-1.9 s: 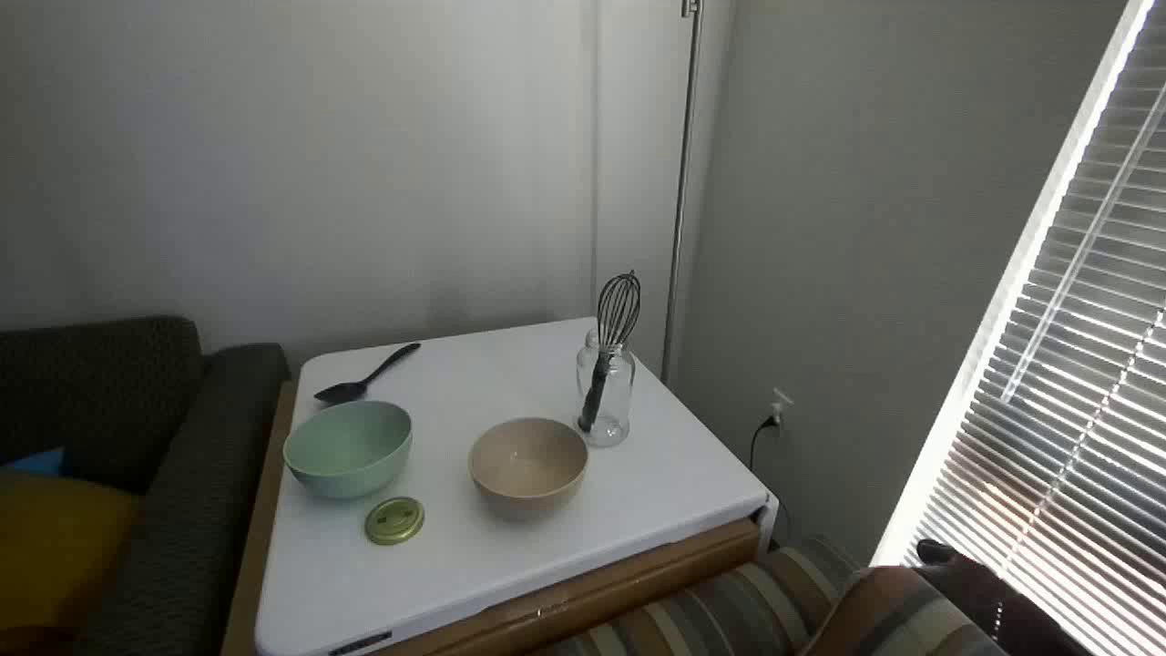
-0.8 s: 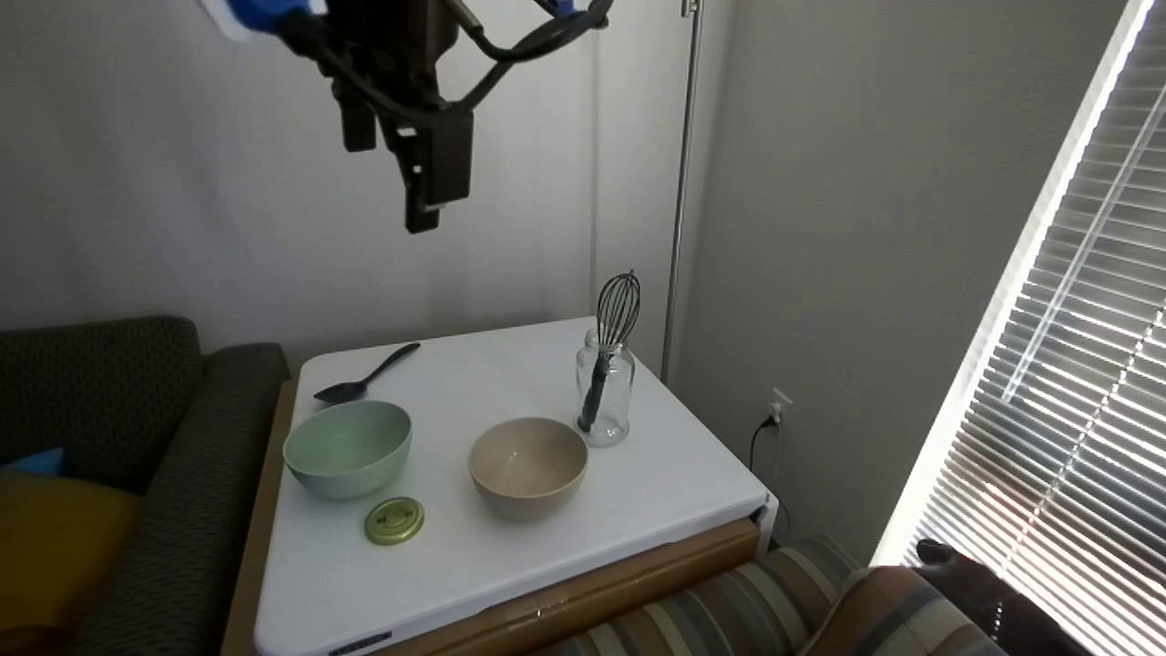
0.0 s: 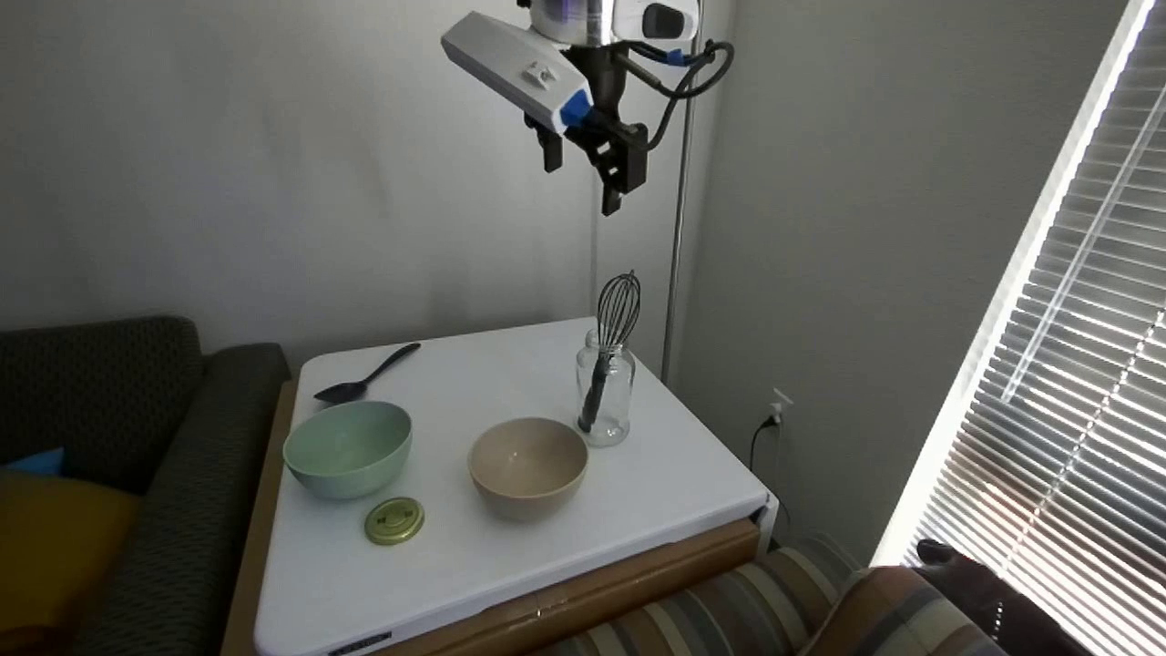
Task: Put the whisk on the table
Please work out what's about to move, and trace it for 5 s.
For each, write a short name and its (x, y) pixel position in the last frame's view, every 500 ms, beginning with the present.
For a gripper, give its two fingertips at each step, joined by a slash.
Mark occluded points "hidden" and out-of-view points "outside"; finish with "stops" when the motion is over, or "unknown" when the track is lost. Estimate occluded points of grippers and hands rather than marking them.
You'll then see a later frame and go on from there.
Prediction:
gripper: (609, 209)/(555, 171) (653, 242)/(607, 202) (655, 266)/(610, 226) (629, 318)/(583, 280) (624, 314)/(574, 287) (645, 296)/(589, 279) (657, 281)/(614, 268) (654, 289)/(622, 278) (641, 287)/(631, 283) (616, 282)/(615, 282) (607, 273)/(606, 272)

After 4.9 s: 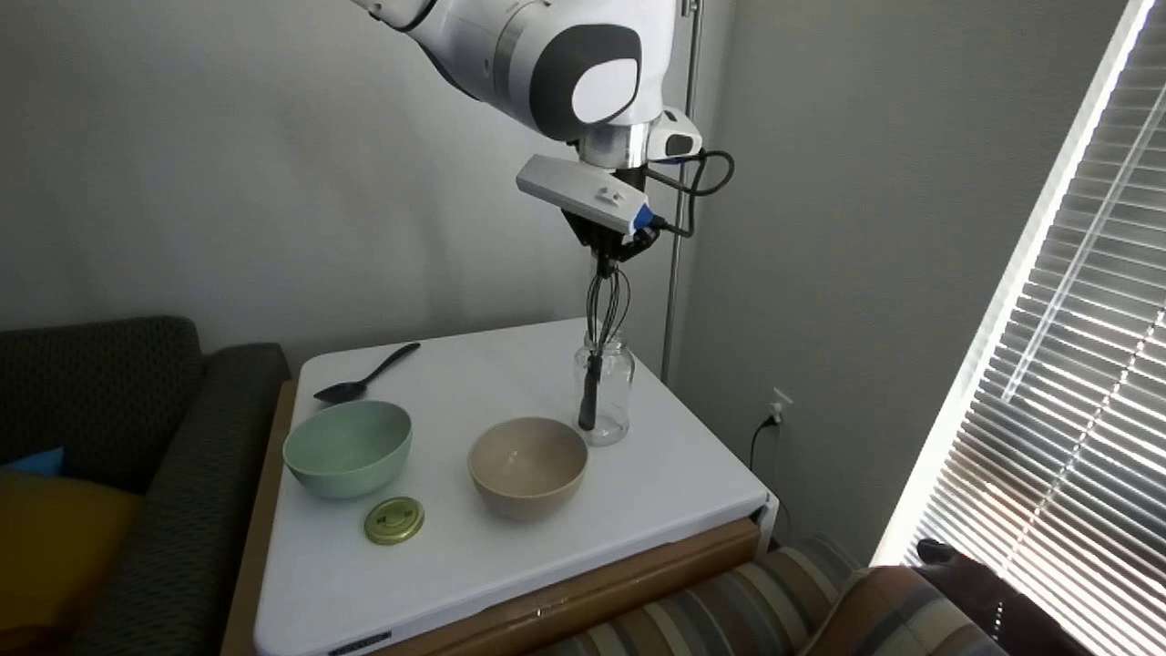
black whisk: (599, 339) (606, 304) (608, 271) (574, 251) (541, 231) (473, 249) (404, 267) (345, 286) (401, 305) (457, 324) (464, 339)
gripper: (607, 275)/(606, 274) (609, 245)/(607, 244) (613, 198)/(611, 198) (592, 154)/(591, 154) (545, 153)/(543, 153) (486, 222)/(484, 221) (445, 285)/(444, 284) (410, 224)/(408, 223) (470, 230)/(469, 229) (497, 282)/(497, 281) (507, 311)/(505, 310)

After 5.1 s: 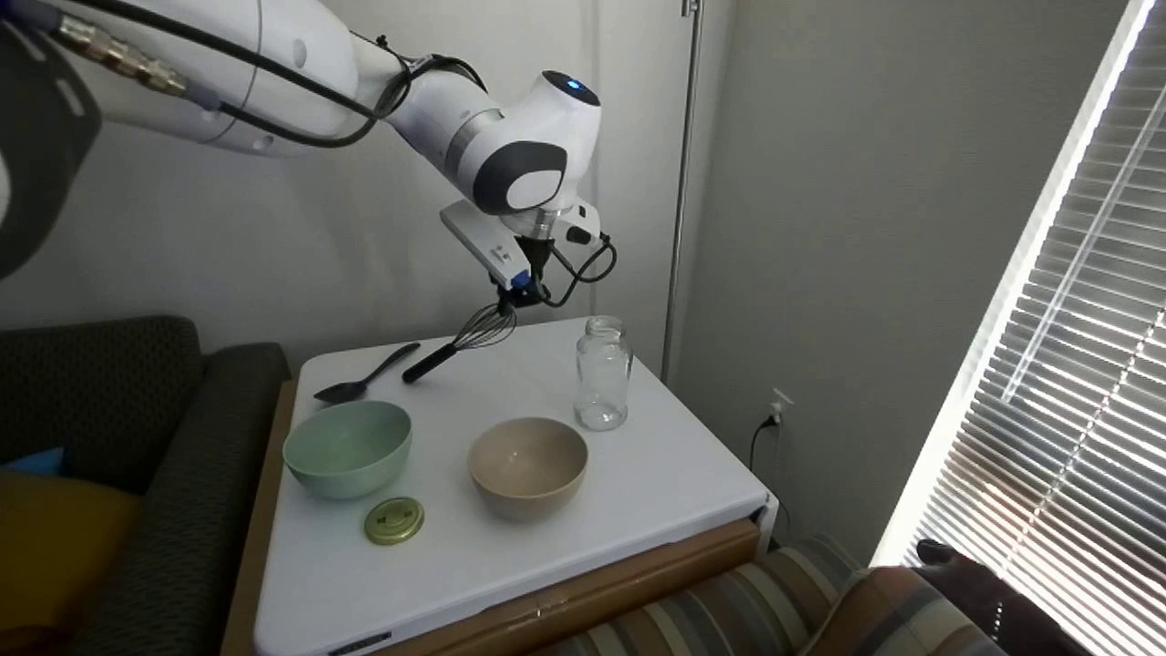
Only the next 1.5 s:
black whisk: (463, 341) (487, 365) (488, 374) (488, 381)
gripper: (506, 313)/(505, 312) (521, 321)/(501, 308) (544, 253)/(502, 234) (543, 185)/(497, 171)

